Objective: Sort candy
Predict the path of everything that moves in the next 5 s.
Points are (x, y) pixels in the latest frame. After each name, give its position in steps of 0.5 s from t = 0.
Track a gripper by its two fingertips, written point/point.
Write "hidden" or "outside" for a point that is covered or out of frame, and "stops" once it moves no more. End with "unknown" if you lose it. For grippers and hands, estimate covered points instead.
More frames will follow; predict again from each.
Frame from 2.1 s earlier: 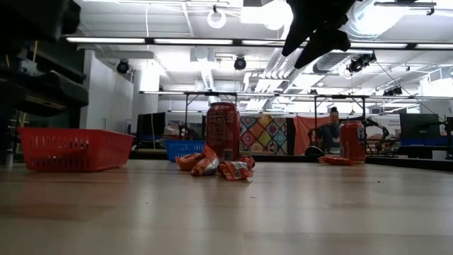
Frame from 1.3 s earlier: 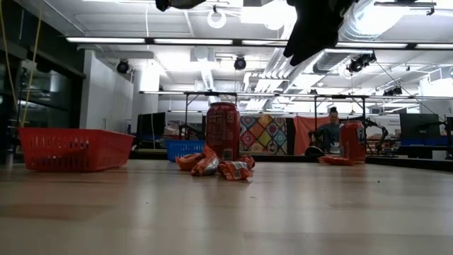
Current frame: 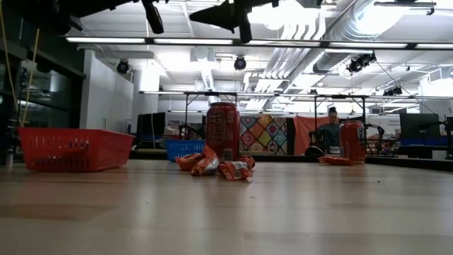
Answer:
white wrapped candy: hidden hidden hidden hidden (89, 122) (91, 132) hidden hidden hidden hidden hidden
robot's left gripper: outside outside (131, 61)/(131, 61) (117, 99)/(117, 99) (102, 124)/(102, 124) (97, 124)/(105, 119) (126, 67)/(134, 51) (144, 22)/(148, 5) (146, 25)/(149, 8) stops
robot's right gripper: outside/(191, 16) outside/(200, 19) (227, 3)/(234, 21) (229, 12)/(238, 28) (233, 22)/(242, 36) (236, 26)/(245, 40) (229, 9)/(238, 27) (232, 61)/(250, 85) (226, 127)/(252, 144) (222, 150)/(249, 157) (227, 175)/(255, 179)

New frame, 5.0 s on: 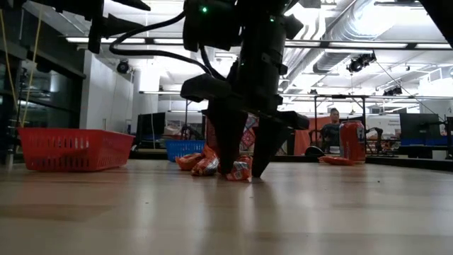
orange wrapped candy: (236, 171) (272, 159) (337, 119) (299, 73) (227, 7) (220, 5) (213, 4) (208, 3) (194, 18) (184, 68) (198, 108)
robot's left gripper: (146, 27)/(150, 11) (146, 27)/(150, 11) (146, 27)/(150, 11) (148, 27)/(152, 11) (188, 7)/outside outside outside outside outside (188, 59)/(188, 59) (201, 123)/(201, 123)
robot's right gripper: (227, 175)/(255, 179) (277, 165)/(278, 165) (359, 126)/(360, 126) (292, 76)/(292, 76) (214, 7)/(214, 7) (203, 3)/(203, 3) (203, 1)/(203, 1) (204, 3)/(204, 3) (214, 11)/(217, 16) (274, 48)/(286, 53) (274, 51)/(289, 57)

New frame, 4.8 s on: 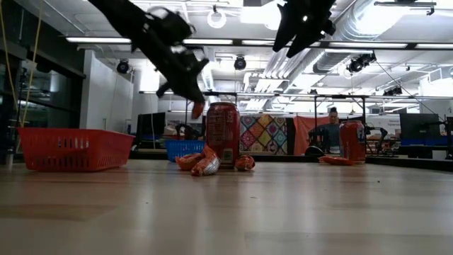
robot's left gripper: (201, 102)/(201, 102) (199, 134)/(201, 133) (198, 112)/(206, 109) (197, 61)/(202, 50) (180, 29)/(182, 12) stops
robot's right gripper: (275, 52)/(288, 57) (274, 50)/(290, 56) (274, 51)/(290, 56) (283, 57)/(298, 65) (266, 112)/(288, 133) (236, 150)/(260, 157) (245, 162)/(258, 163) (254, 158)/(258, 158) (243, 151)/(264, 153) (234, 164)/(258, 166) (253, 139)/(274, 140)

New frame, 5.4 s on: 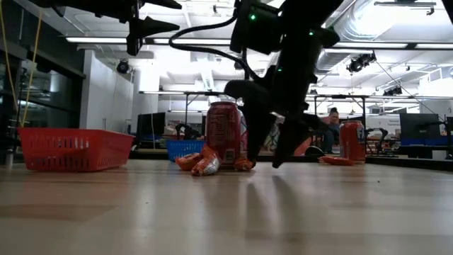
orange wrapped candy: (244, 164) (245, 164) (245, 164) (245, 164) (247, 163) (248, 163) (250, 163) (251, 163) (281, 134) (256, 55) (237, 26)
robot's left gripper: (179, 27)/(181, 10) (179, 27)/(181, 9) (179, 27)/(181, 9) (179, 27)/(181, 10) (179, 27)/(181, 10) (179, 28)/(181, 10) (178, 30)/(180, 12) (178, 29)/(179, 12) (178, 30)/(179, 12) (179, 28)/(179, 13) (199, 11)/(198, 5)
robot's right gripper: (251, 160)/(274, 166) (224, 145)/(243, 156) (231, 139)/(249, 149) (247, 157)/(263, 157) (231, 160)/(249, 164) (237, 161)/(253, 156) (237, 162)/(248, 153) (246, 166)/(249, 163) (279, 135)/(279, 135) (264, 58)/(264, 58) outside

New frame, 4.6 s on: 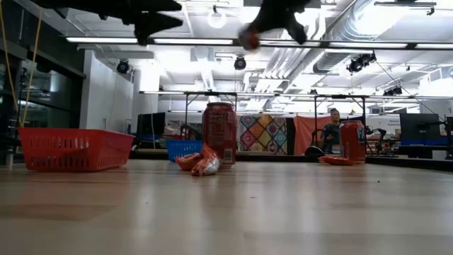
orange wrapped candy: (248, 39) (235, 23) (221, 7) (218, 3) (211, 5) (197, 54) (195, 114) hidden hidden hidden hidden
robot's left gripper: (182, 23)/(180, 10) (204, 12)/(204, 7) (218, 6)/(219, 3) outside outside (190, 42)/(190, 42) (198, 123)/(199, 123) (200, 129)/(207, 125) (204, 114)/(216, 103) (202, 16)/outside (169, 9)/outside
robot's right gripper: (248, 37)/(248, 37) outside outside outside outside outside/(259, 5) outside/(268, 20) outside/(271, 19) outside/(273, 16) (277, 17)/(288, 38) (234, 97)/(255, 113)

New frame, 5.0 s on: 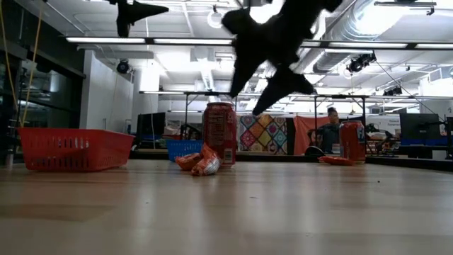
orange and silver wrapped candy: (205, 166) (216, 164) (226, 163) (223, 98) (219, 33) (234, 12) (246, 6) hidden hidden hidden hidden
robot's left gripper: (169, 9)/outside (167, 5)/outside (167, 6)/outside (167, 17)/outside (185, 23)/outside (186, 17)/outside (196, 15)/outside (214, 8)/outside outside outside outside
robot's right gripper: (234, 97)/(255, 113) (202, 154)/(226, 155) (225, 165)/(230, 164) (277, 77)/(278, 77) (213, 28)/(213, 28) (222, 12)/(222, 12) outside outside outside outside outside

